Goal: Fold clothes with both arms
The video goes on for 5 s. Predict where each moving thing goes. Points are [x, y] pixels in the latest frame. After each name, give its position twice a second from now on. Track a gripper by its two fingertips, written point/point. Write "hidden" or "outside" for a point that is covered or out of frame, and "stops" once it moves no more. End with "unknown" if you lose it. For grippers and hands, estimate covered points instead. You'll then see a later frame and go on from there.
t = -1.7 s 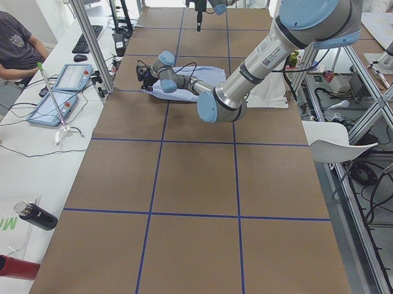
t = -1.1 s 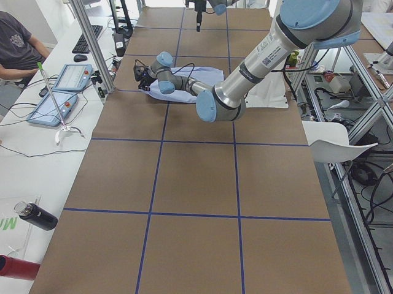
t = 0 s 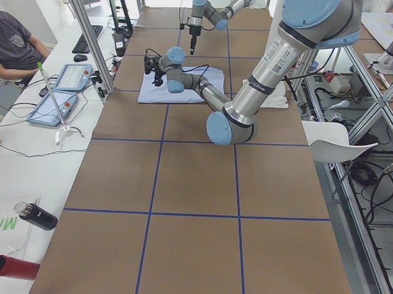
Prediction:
robot's left gripper: [154, 83]/[152, 68] [156, 83]/[155, 68] [157, 82]/[155, 67] [157, 82]/[156, 67] [157, 81]/[156, 66] [157, 82]/[156, 66] [157, 82]/[156, 67] [159, 82]/[158, 67] [182, 87]/[180, 72] [209, 96]/[204, 83] [223, 98]/[217, 87]
robot's right gripper: [192, 55]/[193, 52] [193, 68]/[192, 61] [195, 74]/[193, 66] [195, 74]/[193, 65] [193, 71]/[191, 62] [191, 66]/[189, 57] [191, 62]/[189, 54] [192, 61]/[190, 52] [199, 54]/[197, 48] [206, 51]/[205, 46] [208, 50]/[207, 45]

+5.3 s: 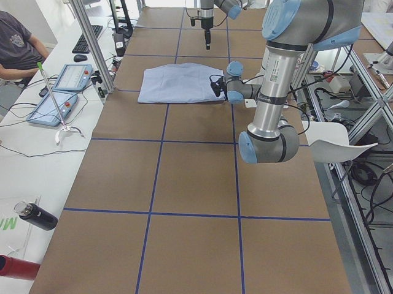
robot's left gripper: [226, 100]/[220, 90] [221, 102]/[216, 92] [220, 103]/[215, 94] [220, 101]/[217, 95] [220, 99]/[219, 97] [223, 92]/[223, 92] stops
robot's right gripper: [208, 50]/[208, 45] [208, 50]/[208, 46] [208, 50]/[208, 46] [208, 50]/[207, 46] [208, 50]/[207, 46] [208, 54]/[209, 49] [213, 65]/[216, 59] [217, 70]/[220, 63] [217, 74]/[222, 66] stops

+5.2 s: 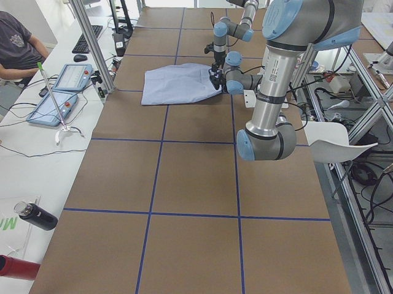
light blue shirt: [181, 84] [181, 84] [181, 84] [181, 84] [181, 85] [181, 85] [182, 85] [183, 85] [184, 85] [190, 85] [195, 86]
robot's left gripper: [223, 91]/[223, 91] [223, 91]/[223, 91] [222, 91]/[222, 91] [222, 91]/[222, 91] [222, 91]/[222, 91] [222, 91]/[222, 91] [222, 91]/[222, 91] [222, 90]/[222, 90] [227, 82]/[227, 82] [235, 77]/[235, 77] [241, 76]/[241, 76]
robot's right gripper: [216, 76]/[223, 69] [219, 78]/[226, 71] [221, 78]/[227, 72] [221, 79]/[227, 72] [222, 79]/[227, 73] [223, 78]/[225, 75] [223, 76]/[224, 76] [221, 73]/[222, 73] [222, 69]/[223, 68] [234, 65]/[234, 65] [238, 61]/[238, 60]

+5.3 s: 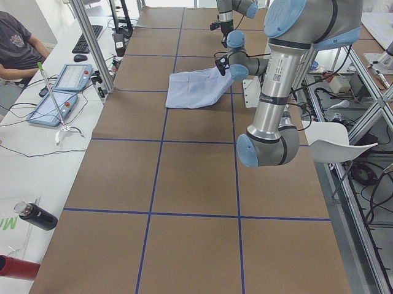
light blue shirt: [198, 86] [195, 87] [193, 87] [191, 87] [189, 86] [187, 85] [185, 86] [184, 86] stops
robot's left gripper: [235, 76]/[235, 76] [220, 74]/[220, 74] [207, 74]/[207, 74] [205, 74]/[205, 74] [193, 80]/[193, 80] [187, 81]/[187, 81] [183, 84]/[183, 84] [175, 89]/[175, 89] [169, 94]/[169, 94] [166, 98]/[166, 98] [167, 100]/[164, 93]
robot's right gripper: [231, 55]/[231, 55] [222, 54]/[223, 54] [212, 52]/[212, 52] [208, 54]/[209, 54] [200, 55]/[200, 55] [191, 59]/[191, 59] [183, 63]/[183, 63] [177, 68]/[178, 68] [171, 73]/[172, 73] [168, 77]/[169, 76] [165, 78]/[170, 74]

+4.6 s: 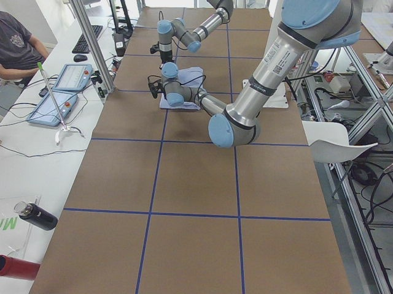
robot's left gripper: [166, 98]/[166, 98] [166, 100]/[163, 92] [160, 107]/[155, 94] [157, 109]/[151, 96] [156, 109]/[150, 96] [154, 109]/[148, 96] [153, 110]/[147, 97] [152, 114]/[148, 99] [155, 127]/[154, 111] [147, 154]/[152, 138] [147, 181]/[158, 166]
robot's right gripper: [168, 77]/[169, 76] [164, 77]/[170, 73] [169, 79]/[175, 74] [175, 88]/[178, 81] [169, 92]/[170, 83] [164, 93]/[164, 83] [158, 91]/[158, 81] [154, 77]/[154, 68] [160, 49]/[159, 40] [176, 27]/[174, 20] [187, 15]/[185, 8]

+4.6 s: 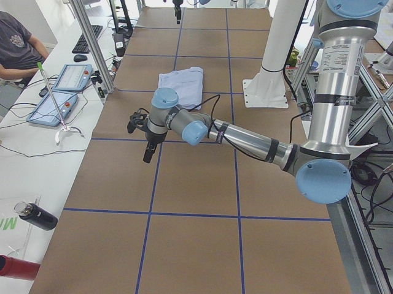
robot's left gripper: [147, 160]/[153, 144] [146, 186]/[159, 170] [157, 210]/[168, 191] [164, 224]/[173, 203] [178, 215]/[182, 193] [181, 212]/[184, 190] [179, 209]/[182, 188] [180, 211]/[183, 190] [180, 212]/[183, 191] [180, 212]/[184, 190] [184, 208]/[186, 187]
robot's right gripper: [178, 25]/[177, 18] [188, 12]/[186, 6] [192, 4]/outside [197, 2]/outside [201, 4]/outside [203, 4]/outside stops

